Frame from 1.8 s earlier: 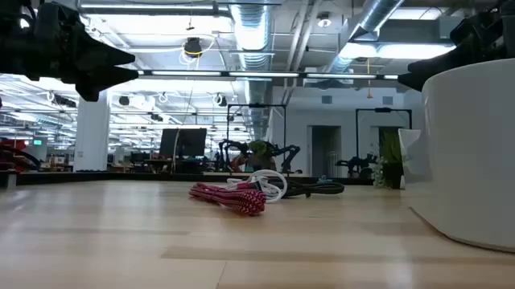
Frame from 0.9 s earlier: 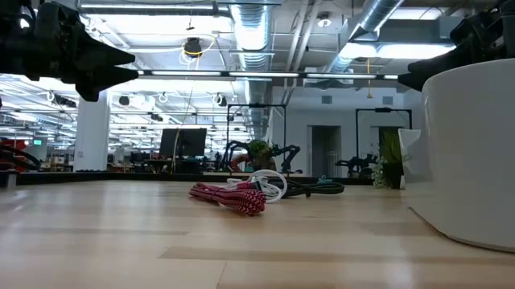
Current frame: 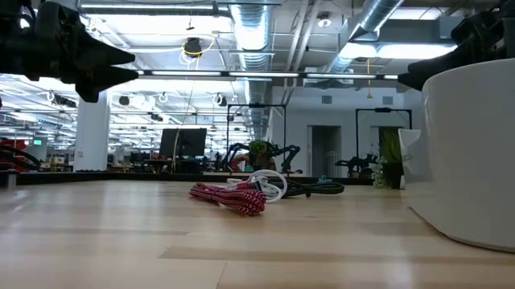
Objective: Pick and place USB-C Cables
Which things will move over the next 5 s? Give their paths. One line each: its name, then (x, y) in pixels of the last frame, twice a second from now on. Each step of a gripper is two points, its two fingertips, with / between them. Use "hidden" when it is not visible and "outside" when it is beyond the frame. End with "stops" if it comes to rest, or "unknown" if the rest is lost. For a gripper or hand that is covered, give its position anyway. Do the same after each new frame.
robot's left gripper: (138, 75)/(134, 62) (137, 78)/(134, 58) (137, 81)/(136, 60) (137, 73)/(137, 50) (148, 10)/outside (213, 32)/(222, 14) (255, 97)/(266, 84) (246, 102)/(257, 91) (281, 137)/(295, 130) (261, 128)/(273, 124) (207, 61)/(222, 54)
robot's right gripper: (406, 71)/(398, 81) (407, 42)/(398, 58) (411, 25)/(400, 45) (403, 28)/(396, 49) (412, 56)/(410, 74) (385, 100)/(388, 104) (356, 111)/(370, 116) (332, 140)/(347, 143) (389, 101)/(406, 104) (349, 113)/(365, 117) (327, 160)/(343, 164)

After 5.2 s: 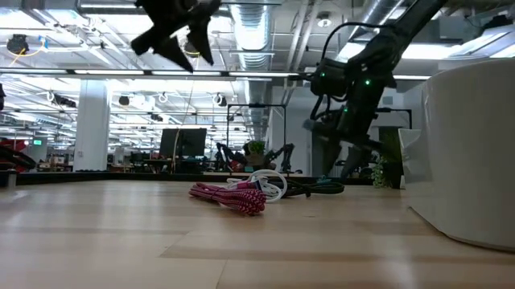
teal braided cable bundle: (324, 183) (319, 183) (318, 183) (320, 172) (337, 109) (412, 51) (473, 20) hidden hidden hidden hidden
robot's left gripper: (194, 73)/(211, 67) (190, 76)/(206, 74) (197, 69)/(214, 64) (206, 64)/(222, 57) (235, 42)/(248, 28) outside outside outside outside outside outside
robot's right gripper: (324, 167)/(340, 173) (308, 155)/(323, 160) (308, 178)/(323, 181) (317, 177)/(318, 177) (324, 96)/(324, 96) (395, 38)/(395, 38) outside outside outside outside outside

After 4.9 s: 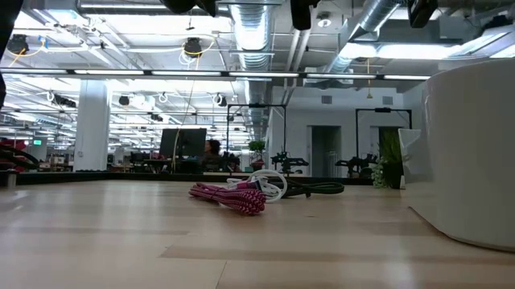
teal braided cable bundle: hidden hidden hidden (373, 34) (403, 2) (416, 21) (466, 32) (463, 39) (443, 62) (485, 37) (481, 39)
robot's left gripper: outside outside outside outside outside (401, 7)/(401, 7) (462, 8)/(462, 8) (474, 41)/(474, 41) (436, 73)/(436, 73) (479, 43)/(479, 43) (465, 57)/(465, 57)

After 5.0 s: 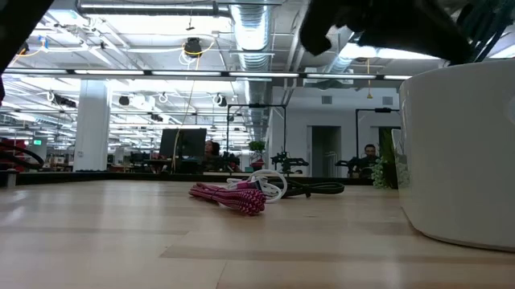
teal braided cable bundle: (481, 39) (483, 104) hidden hidden hidden hidden hidden hidden hidden hidden hidden
white plastic bin: (463, 155) (460, 156) (445, 147) (444, 153) (442, 159) stops
robot's left gripper: (465, 57)/(465, 57) (464, 146)/(464, 146) (422, 192)/(422, 192) (430, 176)/(430, 176) (450, 154)/(422, 173) (364, 17)/(353, 26) (217, 38)/(196, 33) (223, 103)/(201, 105) (238, 108)/(220, 106) (186, 112)/(166, 101) (158, 87)/(134, 75)
robot's right gripper: outside outside outside outside outside outside outside outside outside (352, 51)/(352, 62) (296, 111)/(297, 115)

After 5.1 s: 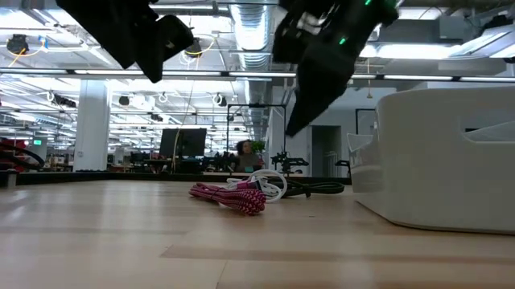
robot's left gripper: (159, 83)/(136, 71) (160, 83)/(137, 72) (170, 84)/(151, 77) (202, 71)/(189, 66) (250, 29)/(246, 20) outside outside outside outside outside outside
robot's right gripper: (292, 126)/(293, 129) (303, 176)/(301, 175) (308, 191)/(308, 189) (287, 143)/(287, 143) outside outside outside outside outside stops

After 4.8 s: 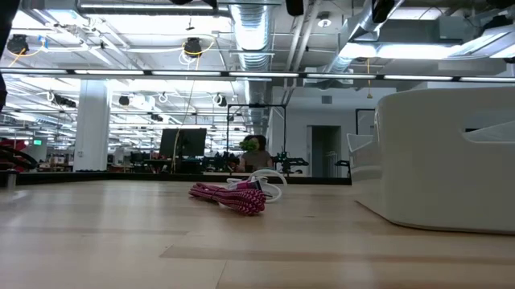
black cable bundle: hidden hidden (329, 2) (327, 3) (330, 13) (361, 56) (387, 69) (411, 61) hidden hidden (453, 134)
robot's left gripper: outside outside outside outside outside (394, 61)/(390, 66) (408, 60)/(402, 66) (416, 34)/(410, 41) (451, 70)/(444, 76) (416, 151)/(406, 155) (418, 180)/(403, 187)

